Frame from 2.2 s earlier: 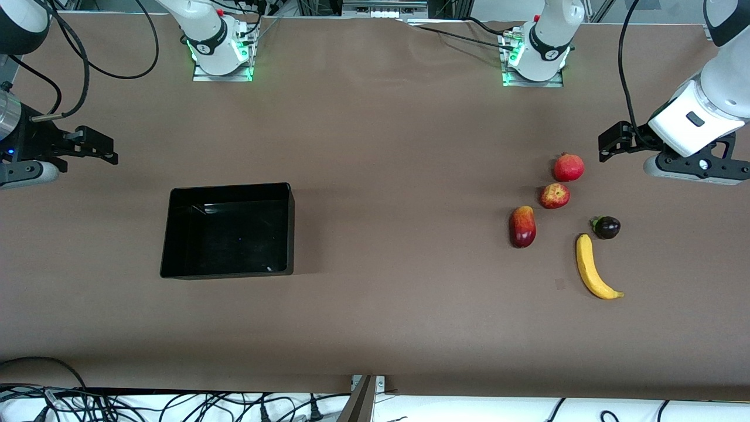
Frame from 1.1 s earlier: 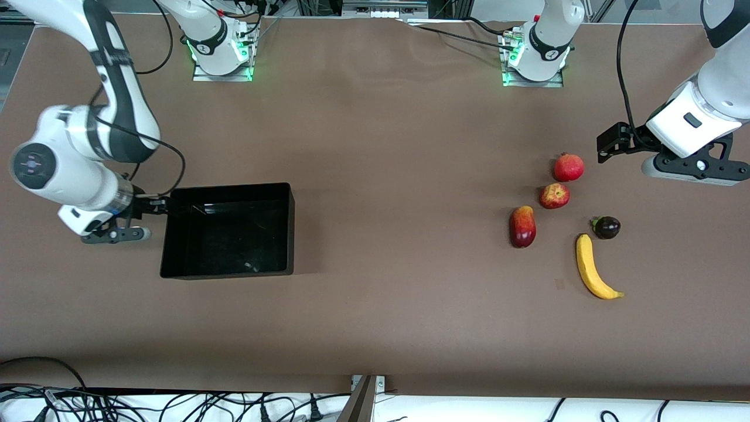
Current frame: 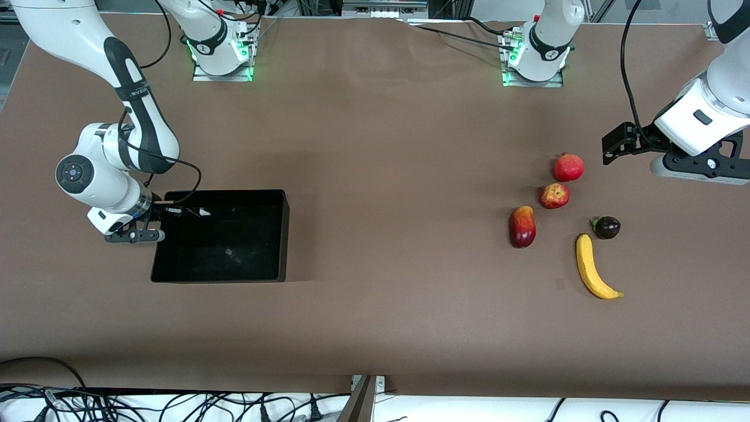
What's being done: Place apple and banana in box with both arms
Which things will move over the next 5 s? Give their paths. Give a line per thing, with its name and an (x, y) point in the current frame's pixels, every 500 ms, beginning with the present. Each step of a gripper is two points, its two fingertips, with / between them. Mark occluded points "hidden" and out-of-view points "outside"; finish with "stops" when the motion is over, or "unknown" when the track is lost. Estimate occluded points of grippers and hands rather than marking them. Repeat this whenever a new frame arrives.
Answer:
black box: (220, 236) (299, 229) (378, 223) (437, 225) (444, 230) stops
robot's left gripper: (606, 161)/(655, 166) (605, 159)/(654, 164) (604, 159)/(653, 164) (602, 162)/(651, 167) (600, 163)/(647, 167) (582, 155)/(625, 159) (560, 181)/(594, 193) (546, 188)/(576, 200) (542, 194)/(568, 204) (550, 205)/(572, 214) (492, 204)/(517, 208)
robot's right gripper: (172, 220)/(174, 220) (215, 225)/(217, 225) (313, 201)/(315, 201) (378, 199)/(379, 199) (386, 205)/(387, 205) (375, 209)/(395, 210) (279, 206)/(318, 208) (188, 176)/(230, 176) (138, 139)/(182, 137) (106, 148)/(151, 146) (106, 153)/(151, 151)

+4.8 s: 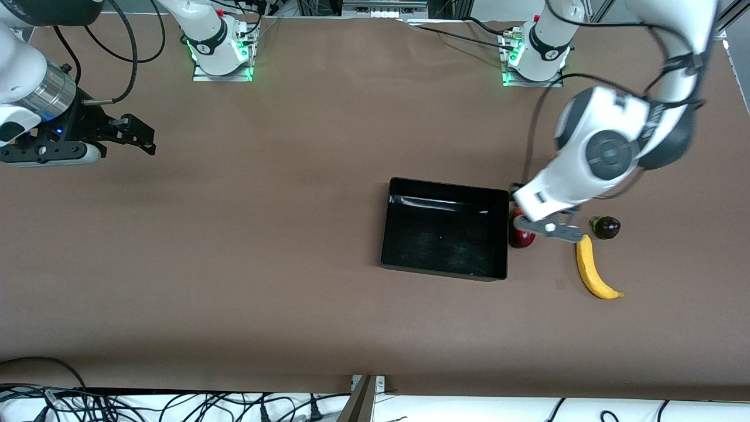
yellow banana: (593, 270) (593, 270) (593, 270) (593, 270) (593, 270) (567, 265) (518, 257) (469, 248) (435, 239) (426, 235) (425, 234)
robot's left gripper: (518, 203)/(544, 210) (467, 210)/(489, 212) (468, 213)/(500, 215) (556, 238)/(590, 230) (568, 273)/(599, 265) (564, 267)/(588, 263) (564, 269)/(576, 268) (459, 229)/(472, 231) (420, 223)/(431, 226) (425, 226)/(445, 231) (494, 220)/(535, 223)

